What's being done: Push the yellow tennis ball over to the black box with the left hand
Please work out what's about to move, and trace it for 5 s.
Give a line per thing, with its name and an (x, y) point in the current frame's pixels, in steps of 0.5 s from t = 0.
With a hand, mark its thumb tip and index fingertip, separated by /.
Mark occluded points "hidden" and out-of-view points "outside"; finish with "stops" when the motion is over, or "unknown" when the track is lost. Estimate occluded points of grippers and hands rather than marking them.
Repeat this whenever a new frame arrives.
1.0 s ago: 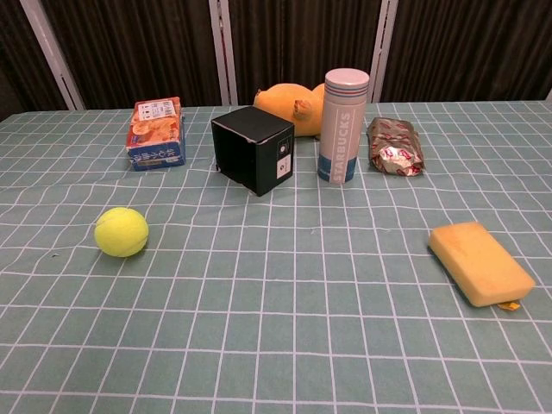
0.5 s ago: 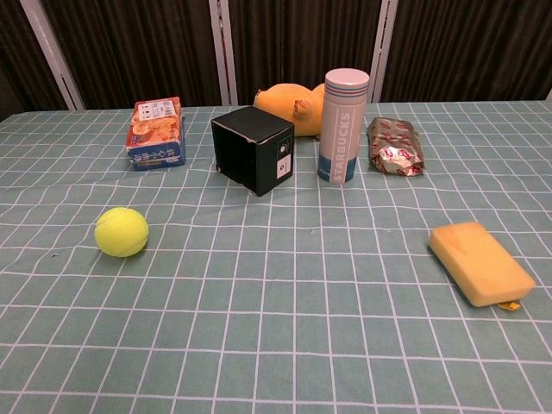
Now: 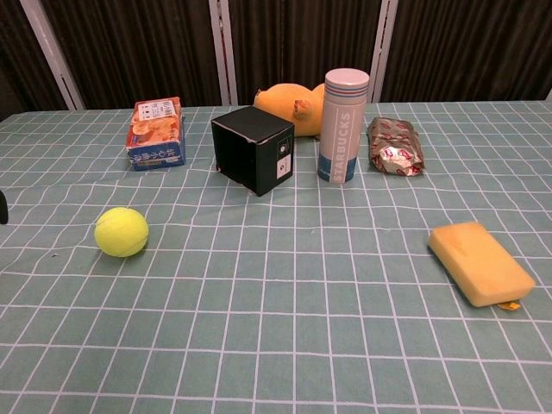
yellow tennis ball: (122, 232) (122, 232) (122, 232) (127, 230) (144, 225) (164, 223) (175, 224) (177, 222) (179, 209) (180, 203) (184, 197)
left robot hand: (0, 236)/(3, 223) (29, 268)/(39, 265) (58, 268)/(67, 265) (72, 262)/(83, 257) (92, 258)/(104, 253) (113, 256)/(128, 250) (129, 265)/(146, 258) (140, 270)/(159, 261) (148, 258)/(170, 246) (145, 249)/(167, 237) (144, 240)/(165, 229)

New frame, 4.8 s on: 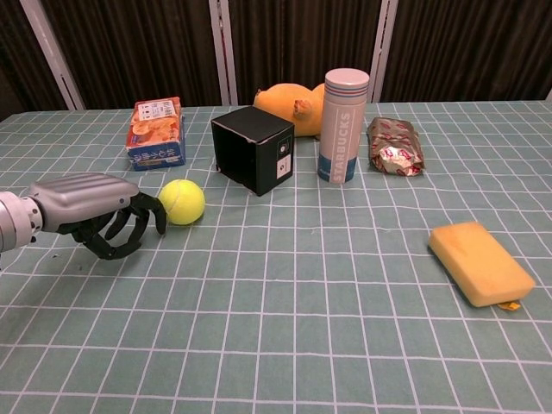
yellow tennis ball: (181, 202) (187, 191) (198, 178) (203, 170) (203, 166) (209, 161) (218, 157) (223, 156) (223, 156) (231, 154) hidden
left robot hand: (140, 244)/(161, 233) (150, 235)/(172, 223) (163, 220)/(182, 210) (175, 208)/(193, 198) (181, 205)/(202, 190) (191, 201)/(218, 180) (204, 196)/(235, 172) (196, 196)/(224, 176) (186, 193)/(209, 178) (197, 190)/(219, 173) (216, 185)/(241, 154)

